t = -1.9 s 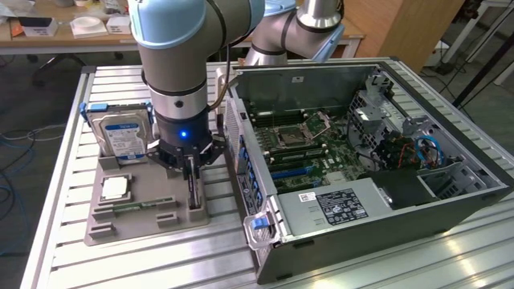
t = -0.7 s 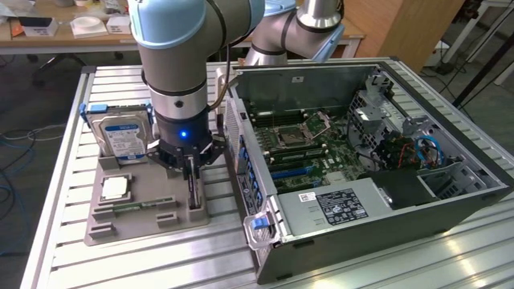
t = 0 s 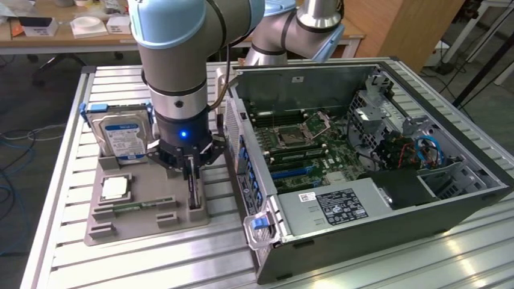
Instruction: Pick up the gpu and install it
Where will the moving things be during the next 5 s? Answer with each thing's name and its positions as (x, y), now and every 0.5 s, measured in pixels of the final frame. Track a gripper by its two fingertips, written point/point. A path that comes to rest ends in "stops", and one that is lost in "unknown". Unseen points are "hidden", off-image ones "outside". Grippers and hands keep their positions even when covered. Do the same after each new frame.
graphics card: (192, 178) (192, 178) (192, 177) (191, 171) (190, 162) (189, 155) (187, 145) (186, 135) (186, 124) (184, 111) (183, 102)
gripper: (196, 176)/(187, 177) (196, 176)/(187, 177) (196, 175)/(187, 177) (196, 170)/(187, 171) (195, 162)/(186, 163) (194, 155)/(185, 156) (194, 146)/(184, 147) (193, 137)/(182, 138) (192, 127)/(181, 128) (191, 117)/(180, 117) (190, 105)/(178, 106)

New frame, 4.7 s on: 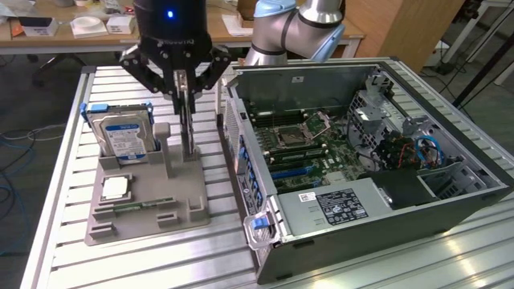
graphics card: (183, 106) (183, 100) (183, 96) (188, 96) (194, 95) (199, 95) (202, 95) (203, 95) (204, 95) stops
gripper: (191, 112)/(179, 113) (190, 103)/(178, 103) (190, 103)/(178, 103) (193, 102)/(182, 103) (200, 102)/(189, 102) (205, 101)/(193, 102) (210, 101)/(199, 101) stops

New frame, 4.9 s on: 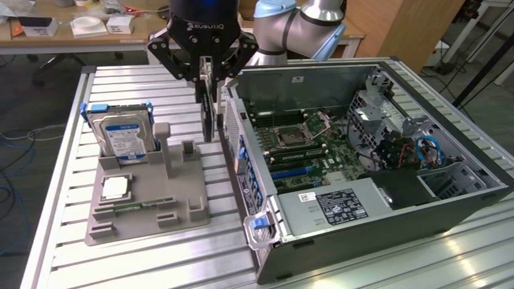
graphics card: (206, 95) (212, 94) (215, 94) (218, 94) (222, 94) (228, 93) (234, 93) (241, 92) (249, 92) (256, 92) (263, 91)
gripper: (212, 101)/(200, 101) (217, 100)/(205, 101) (218, 100)/(207, 101) (221, 100)/(209, 100) (226, 99)/(215, 100) (232, 99)/(221, 99) (237, 98)/(227, 99) (244, 98)/(233, 98) (251, 97)/(240, 98) (258, 97)/(248, 97) (266, 96)/(255, 96)

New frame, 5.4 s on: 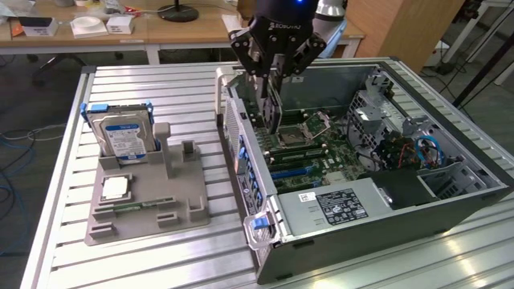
graphics card: (270, 91) (278, 90) (286, 90) (295, 89) (303, 89) (310, 88) (317, 88) (324, 88) (330, 87) (336, 87) (341, 86)
gripper: (272, 95)/(261, 96) (280, 95)/(270, 95) (289, 94)/(279, 94) (298, 93)/(288, 94) (307, 92)/(297, 93) (315, 92)/(306, 92) (323, 91)/(314, 91) (330, 91)/(321, 91) (336, 90)/(328, 90) (342, 90)/(334, 90) (348, 89)/(340, 89)

